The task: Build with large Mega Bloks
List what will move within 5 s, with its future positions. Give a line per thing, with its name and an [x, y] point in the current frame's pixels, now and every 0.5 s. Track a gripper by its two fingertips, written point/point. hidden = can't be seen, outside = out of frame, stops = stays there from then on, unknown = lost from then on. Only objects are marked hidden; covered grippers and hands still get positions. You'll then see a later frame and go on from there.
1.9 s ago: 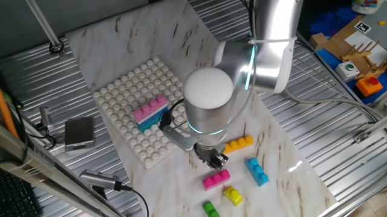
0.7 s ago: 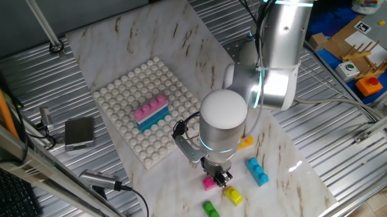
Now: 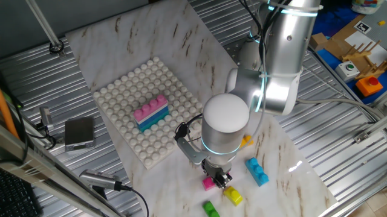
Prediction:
magenta three-stud block: [216, 180] [217, 180] [214, 176] [209, 164] [204, 157] [204, 157] [202, 155] [195, 145] [187, 135] [183, 129] [181, 126]
gripper: [218, 183]/[210, 175] [217, 184]/[210, 177] [214, 181]/[210, 177] [206, 165]/[202, 161] [203, 159]/[198, 155] [203, 158]/[198, 155] [202, 158]/[197, 154] [185, 136]/[180, 132] [181, 132]/[176, 128] stops

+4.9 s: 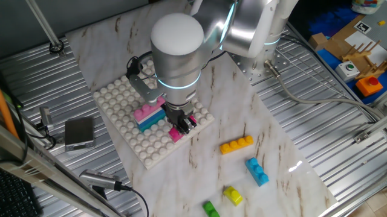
magenta three-stud block: [183, 128] [173, 118] [163, 107] [155, 101] [148, 104] stops
gripper: [181, 131]/[177, 127] [178, 130]/[174, 126] [163, 111]/[159, 107] [153, 102]/[149, 98] [145, 105]/[142, 101] [143, 106]/[140, 102] stops

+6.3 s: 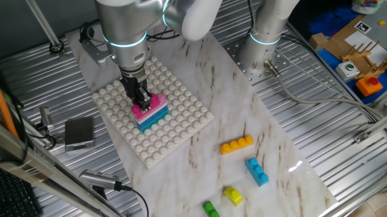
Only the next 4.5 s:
gripper: [142, 109]/[138, 106] [142, 109]/[138, 106] [148, 107]/[137, 97] [152, 108]/[133, 92] [149, 107]/[135, 96] [144, 104]/[141, 102] [141, 99]/[141, 99] [120, 82]/[120, 82] [116, 77]/[116, 77] [114, 77]/[114, 77]

